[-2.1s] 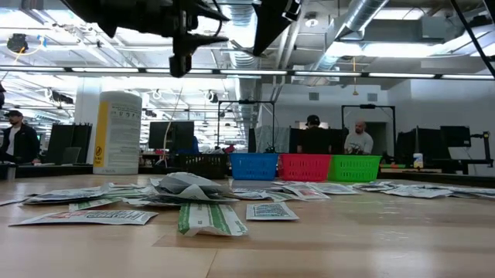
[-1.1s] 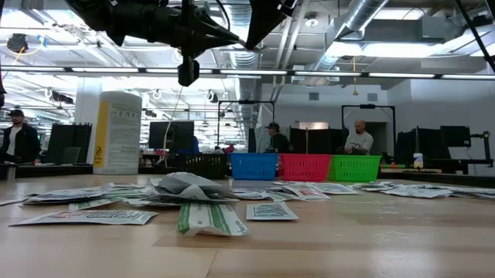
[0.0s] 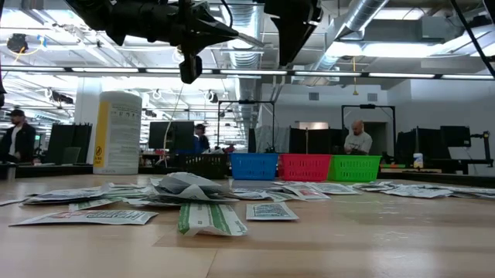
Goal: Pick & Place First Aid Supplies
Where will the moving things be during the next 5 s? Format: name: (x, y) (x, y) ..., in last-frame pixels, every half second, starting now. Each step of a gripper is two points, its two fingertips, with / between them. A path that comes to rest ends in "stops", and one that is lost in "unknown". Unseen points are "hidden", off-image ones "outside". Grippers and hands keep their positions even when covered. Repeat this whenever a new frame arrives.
small white packet: (248, 39) (244, 34) (239, 24) (235, 15) (235, 15) (235, 15) (232, 27) (224, 65) (217, 110) (215, 142) (203, 151)
robot's left gripper: (236, 36)/(236, 35) (235, 37)/(235, 36) (227, 22)/(227, 21) (222, 13)/(222, 13) (222, 13)/(222, 13) (222, 14)/(222, 13) (222, 14)/(222, 13) (208, 64)/(209, 64) (208, 119)/(208, 119) (208, 136)/(208, 136) (203, 139)/(207, 136)
robot's right gripper: (283, 68)/(289, 64) (286, 42)/(292, 41) outside outside outside outside outside outside outside/(353, 16) stops

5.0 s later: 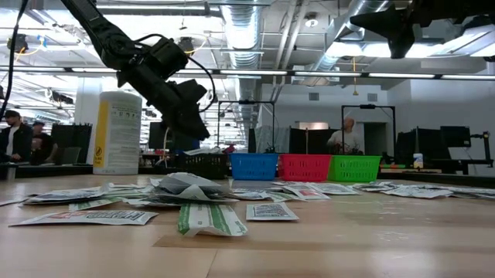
robot's left gripper: (203, 139)/(207, 136) (207, 108)/(211, 106) (207, 94)/(209, 95) (204, 93)/(205, 97) (205, 114)/(206, 118) (216, 105)/(217, 109) (224, 123)/(225, 128) (220, 130)/(221, 136) (214, 128)/(216, 133) (216, 93)/(220, 98) (225, 43)/(228, 39)

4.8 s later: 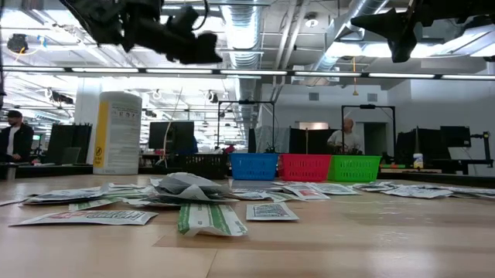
robot's left gripper: (217, 59)/(222, 59) (230, 18)/(228, 7) outside outside outside outside outside stops
robot's right gripper: outside/(352, 19) (349, 8)/(346, 31) (345, 27)/(339, 50) (347, 18)/(335, 40) (384, 85)/(368, 99) (431, 142)/(420, 150) (446, 152)/(435, 158) (440, 188)/(430, 188) (423, 184)/(416, 183) (448, 185)/(433, 186) (443, 208)/(429, 203)

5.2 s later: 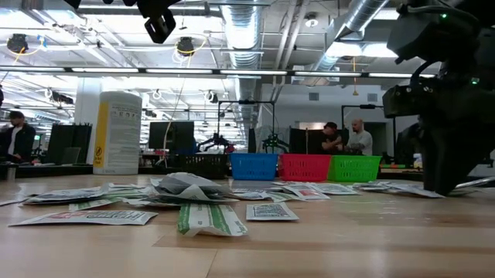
long white bandage packet: (459, 186) (454, 181) (428, 170) (405, 144) (371, 108) (349, 91) (331, 81) (315, 80) (300, 79) (287, 78) (285, 72)
square white wipe packet: (464, 191) (457, 186) (439, 175) (416, 154) (373, 123) (348, 106) (330, 95) (313, 93) (296, 92) (282, 90) (281, 87)
robot's left gripper: outside outside outside outside outside (248, 56)/(249, 44) (257, 59)/(258, 47) (260, 64)/(261, 51) (260, 63)/(263, 50) (262, 74)/(265, 62) (262, 73)/(265, 61)
robot's right gripper: (440, 203)/(430, 200) (437, 195)/(434, 195) (421, 167)/(421, 167) (398, 137)/(398, 137) (357, 103)/(357, 103) (336, 86)/(336, 86) (313, 74)/(313, 74) (296, 64)/(296, 64) (290, 69)/(290, 69) (271, 74)/(271, 74) (272, 70)/(272, 70)

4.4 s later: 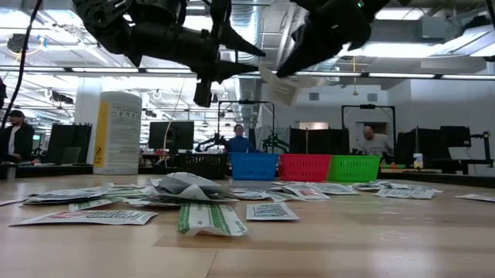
long white bandage packet: (287, 79) (285, 74) (283, 68) (281, 65) (278, 63) (277, 65) (266, 77) (238, 106) (202, 145) stops
square white wipe packet: (282, 90) (281, 87) (280, 84) (277, 83) (274, 82) (272, 105) (272, 162) (273, 184) stops
robot's left gripper: (262, 69)/(264, 57) (262, 74)/(265, 61) (262, 72)/(265, 60) (263, 70)/(266, 57) (263, 69)/(266, 57) (265, 64)/(265, 63) (260, 72)/(260, 72) (202, 103)/(202, 102) (192, 138)/(192, 138) (197, 137)/(200, 134) (202, 126)/(211, 120)
robot's right gripper: (276, 77)/(276, 77) (271, 70)/(271, 70) (274, 70)/(274, 70) (272, 62)/(272, 62) (270, 63)/(270, 63) (270, 63)/(270, 63) (298, 86)/(292, 85) (303, 110)/(298, 110) (298, 115)/(296, 116) stops

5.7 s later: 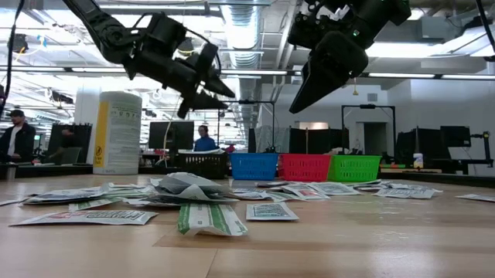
white printed sachet: (372, 186) (372, 186) (372, 186) (372, 186) (372, 186) (372, 186) (371, 186) (370, 186) (367, 184) (364, 177) (365, 169)
robot's left gripper: (227, 107)/(233, 97) (238, 95)/(242, 81) (238, 20)/outside outside outside outside outside outside outside outside outside
robot's right gripper: (292, 112)/(290, 112) (292, 112)/(291, 113) (291, 107)/(291, 110) (339, 109)/(341, 122) (380, 118)/(400, 129) (385, 172)/(410, 177) (372, 188)/(398, 191) (371, 185)/(394, 186) (380, 210)/(400, 208) (381, 204)/(393, 203) (379, 171)/(384, 171)

